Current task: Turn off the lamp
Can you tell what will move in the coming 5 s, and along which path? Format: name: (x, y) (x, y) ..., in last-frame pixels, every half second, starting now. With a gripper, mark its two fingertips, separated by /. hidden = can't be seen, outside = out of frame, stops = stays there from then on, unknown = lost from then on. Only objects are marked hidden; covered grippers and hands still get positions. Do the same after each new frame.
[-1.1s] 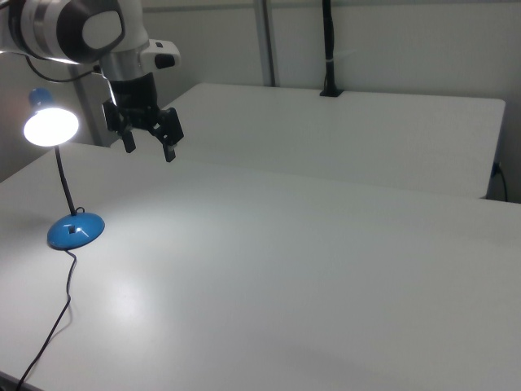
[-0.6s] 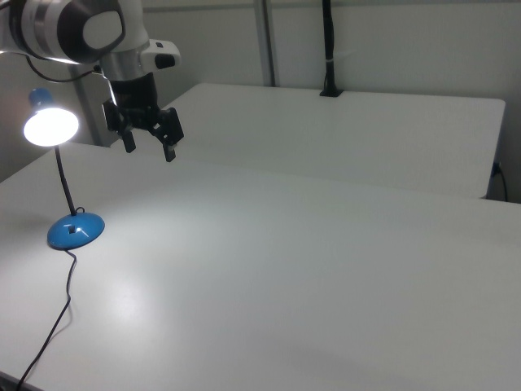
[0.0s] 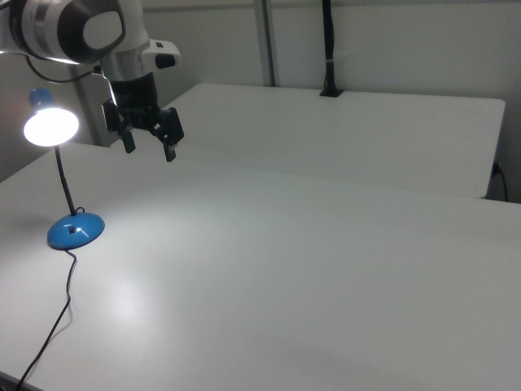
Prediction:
gripper: (170, 160)/(134, 152) (169, 173)/(128, 170) (130, 201)/(113, 199) (94, 215)/(94, 215) (84, 226)/(84, 226) (72, 231)/(72, 230) (64, 231)/(64, 231) (70, 230)/(70, 230) stops

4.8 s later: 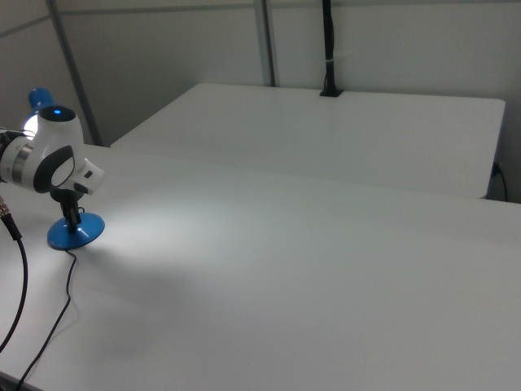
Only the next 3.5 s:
gripper: (72, 229)/(72, 228) (72, 229)/(72, 229) (72, 230)/(72, 230) (74, 234)/(74, 234) (78, 247)/(78, 247) (90, 231)/(88, 229) (130, 198)/(105, 186) (176, 166)/(138, 159)

